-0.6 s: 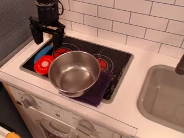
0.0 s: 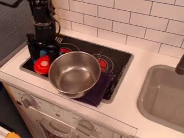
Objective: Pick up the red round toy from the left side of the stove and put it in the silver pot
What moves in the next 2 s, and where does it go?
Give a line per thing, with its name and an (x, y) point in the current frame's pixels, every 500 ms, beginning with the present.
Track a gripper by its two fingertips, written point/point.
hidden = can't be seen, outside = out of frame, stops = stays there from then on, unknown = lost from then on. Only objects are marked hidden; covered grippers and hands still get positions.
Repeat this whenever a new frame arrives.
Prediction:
red round toy: (44, 65) (41, 66) (36, 55) (44, 50) (62, 59)
black robot gripper: (35, 60)/(53, 64) (32, 68)/(50, 74) (27, 57)/(45, 62) (34, 51)/(54, 57) (53, 60)/(73, 68)

